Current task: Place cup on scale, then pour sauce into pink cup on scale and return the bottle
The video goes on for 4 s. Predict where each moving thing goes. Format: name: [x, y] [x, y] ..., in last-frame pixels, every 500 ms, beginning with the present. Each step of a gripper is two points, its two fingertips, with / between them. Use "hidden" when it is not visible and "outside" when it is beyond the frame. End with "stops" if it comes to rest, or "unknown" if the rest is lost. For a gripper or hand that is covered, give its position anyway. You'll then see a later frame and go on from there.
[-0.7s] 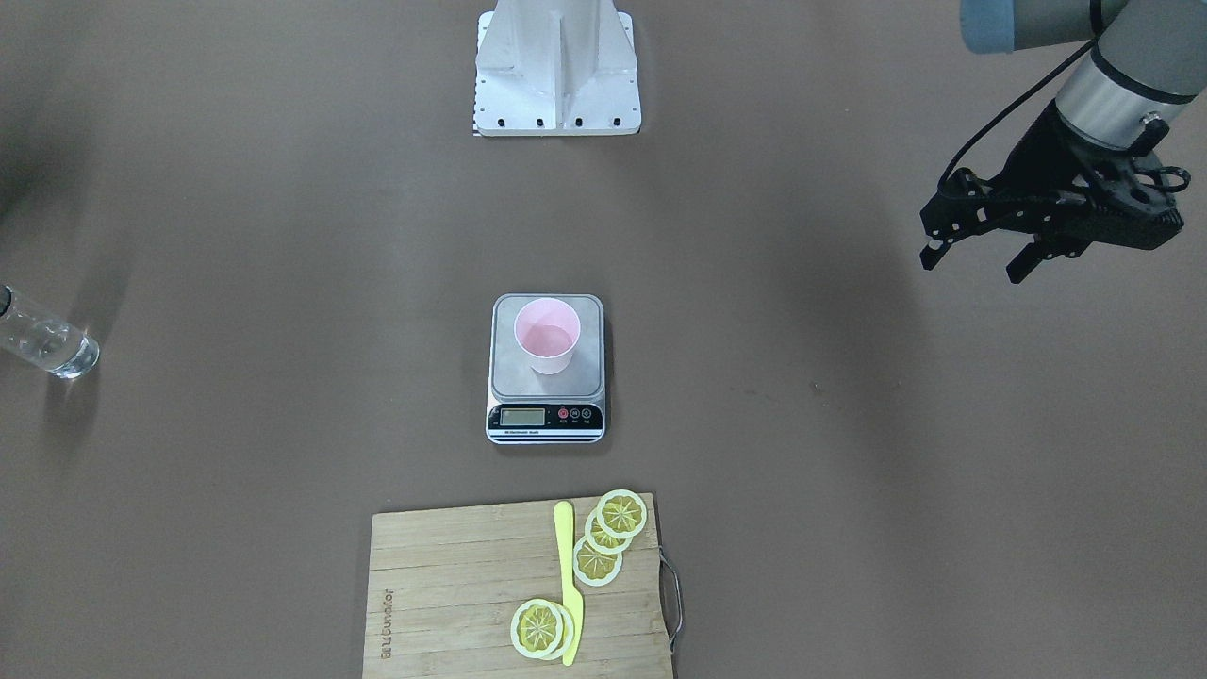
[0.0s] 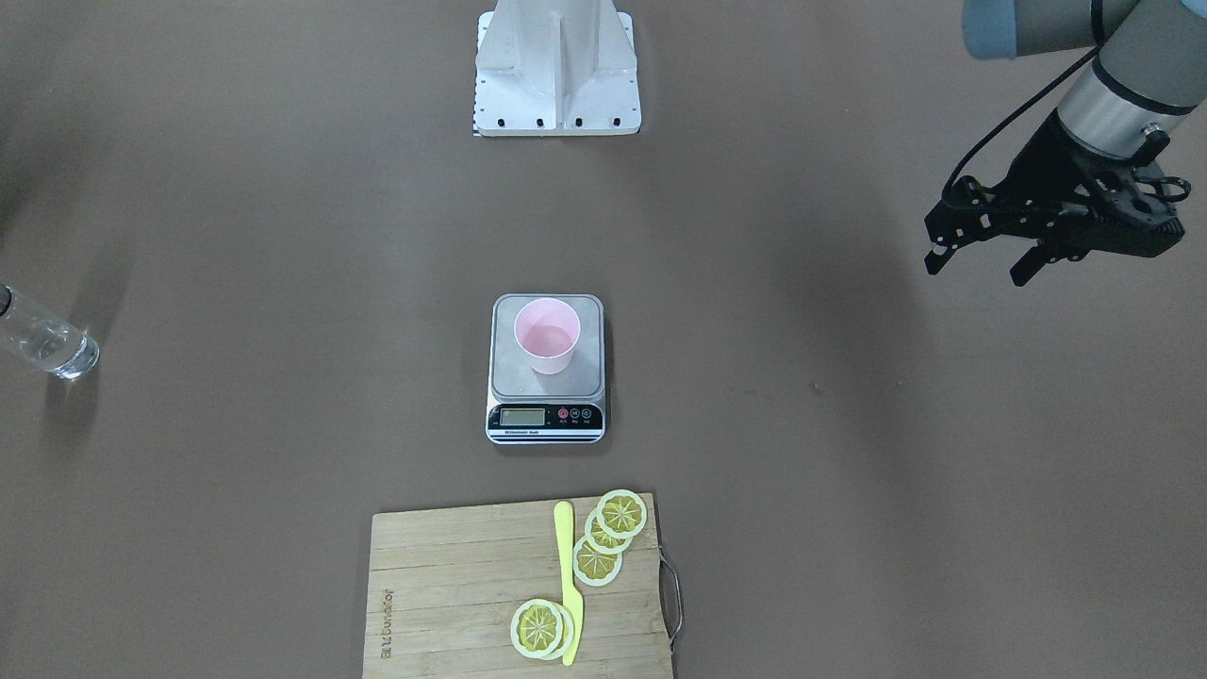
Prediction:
robot's left gripper: [1012, 280]/[932, 269] [1020, 277]/[940, 269] [1034, 272]/[956, 268] [1040, 270]/[963, 267] [1054, 263]/[978, 263] [1101, 260]/[1027, 264] outside/[1171, 274] outside outside

